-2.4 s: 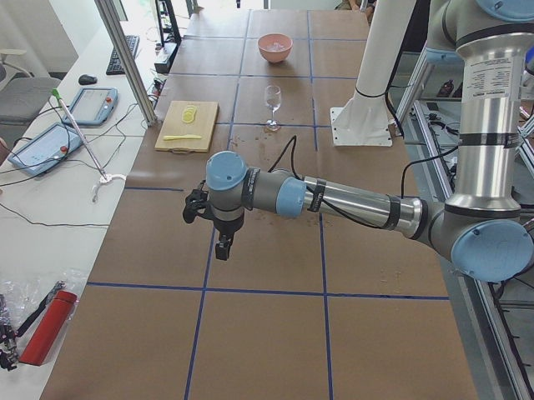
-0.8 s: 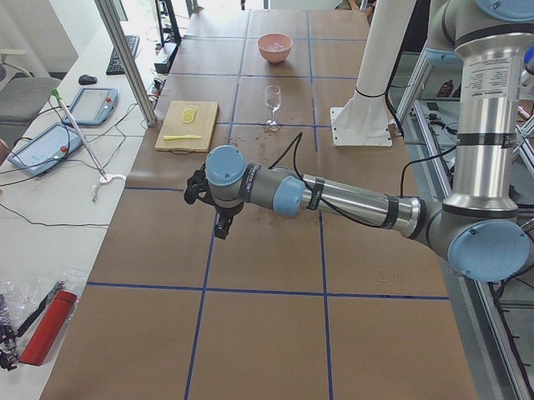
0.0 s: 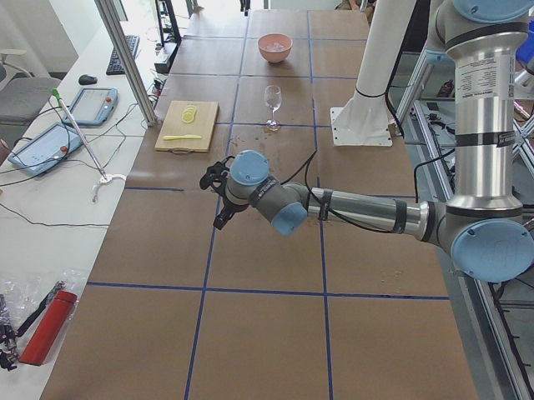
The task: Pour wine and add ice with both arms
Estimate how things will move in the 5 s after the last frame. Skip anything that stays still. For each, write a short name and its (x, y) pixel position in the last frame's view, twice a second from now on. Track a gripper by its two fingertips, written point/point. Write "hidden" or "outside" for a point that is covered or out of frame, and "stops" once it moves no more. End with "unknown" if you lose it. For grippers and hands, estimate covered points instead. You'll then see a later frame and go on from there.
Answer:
robot's left gripper: (222, 224)/(239, 204) (245, 233)/(260, 212) (249, 228)/(262, 207) (257, 227)/(266, 206) (272, 224)/(279, 204) (279, 219)/(286, 200) (281, 213)/(288, 195) (279, 208)/(285, 190) (277, 205)/(283, 187) (271, 206)/(276, 189) (268, 206)/(273, 190)

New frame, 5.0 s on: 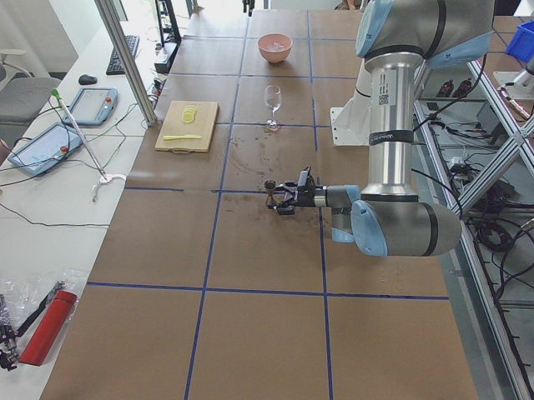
steel jigger: (270, 193) (270, 193) (270, 193) (269, 184) (267, 171) (265, 157) (265, 136) (266, 108) (267, 91) stops
robot's left gripper: (268, 206)/(273, 190) (266, 205)/(270, 191) (265, 204)/(269, 190) (265, 201)/(268, 191) (264, 193)/(266, 189) (259, 167)/(261, 164) (258, 133)/(260, 130) (260, 102)/(263, 100) (262, 94)/(264, 92) stops

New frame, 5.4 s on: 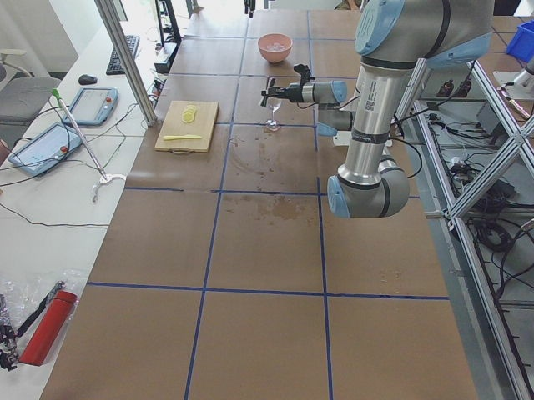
steel jigger: (267, 93) (266, 91) (266, 91) (266, 91) (265, 92) (266, 92) (265, 84) (264, 95) (263, 114) (262, 141) (262, 168)
robot's left gripper: (262, 94)/(264, 95) (261, 93)/(264, 95) (260, 91)/(262, 94) (259, 91)/(261, 94) (260, 92)/(262, 96) (261, 96)/(263, 100) (260, 86)/(262, 91) (258, 88)/(261, 91) (257, 116)/(260, 117) (258, 149)/(260, 147) (259, 176)/(261, 172)

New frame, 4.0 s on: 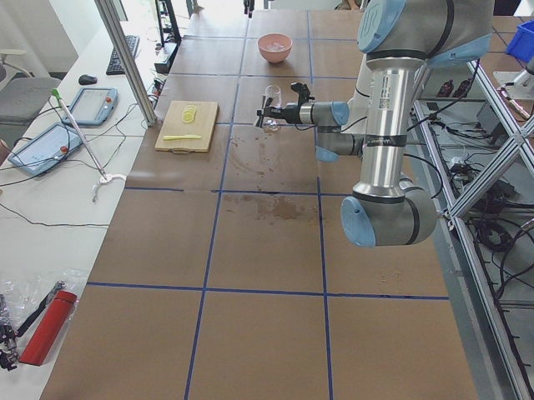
steel jigger: (263, 112) (262, 139) (262, 166) (262, 180) (261, 189) (261, 198) (262, 200) (264, 200) (265, 201) (268, 202) (272, 202)
robot's left gripper: (257, 114)/(260, 115) (257, 146)/(260, 145) (259, 175)/(261, 172) (260, 188)/(262, 183) (262, 201)/(264, 196) (259, 203)/(260, 198) (259, 205)/(260, 201) (261, 204)/(263, 200) (263, 205)/(265, 201) stops

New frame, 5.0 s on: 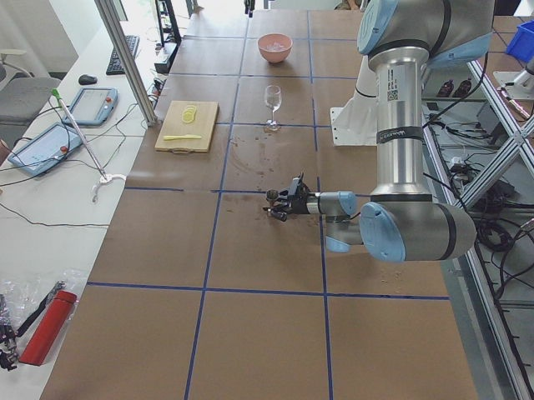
robot's left gripper: (264, 208)/(266, 201) (264, 209)/(268, 199) (270, 213)/(279, 198) (283, 222)/(294, 207) (280, 232)/(292, 215) (258, 243)/(270, 223) (249, 243)/(261, 221) (251, 245)/(261, 223) (251, 245)/(260, 222) stops
robot's right gripper: (252, 20)/(248, 17) (252, 20)/(248, 17) (252, 20)/(248, 17) (252, 20)/(248, 17) (247, 20)/(245, 18) (251, 31)/(251, 30) (252, 37)/(253, 36) (261, 42)/(263, 39) (274, 49)/(276, 42) (278, 50)/(280, 43) (278, 51)/(279, 46)

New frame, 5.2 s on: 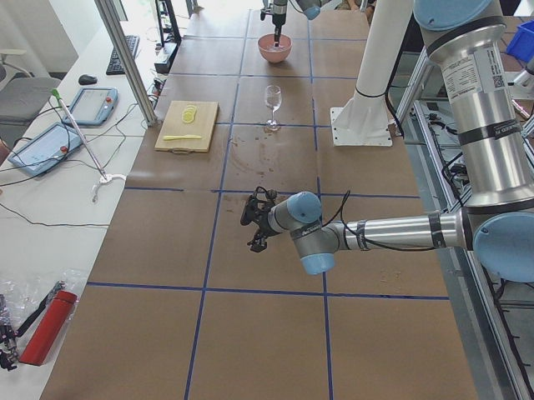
robot's left gripper: (250, 244)/(257, 220) (248, 244)/(255, 220) (248, 242)/(255, 218) (248, 241)/(255, 218) (248, 242)/(255, 218) (248, 241)/(255, 217) (248, 241)/(255, 217) (248, 243)/(256, 219) (251, 245)/(259, 222) (236, 255)/(248, 233) (210, 249)/(222, 225)
robot's right gripper: (278, 49)/(278, 46) (275, 47)/(276, 45) (264, 40)/(264, 38) (261, 55)/(262, 54) (269, 74)/(271, 73) (273, 81)/(275, 80) (272, 83)/(276, 80) (265, 70)/(270, 66) (255, 35)/(257, 28) (247, 5)/outside (250, 2)/outside

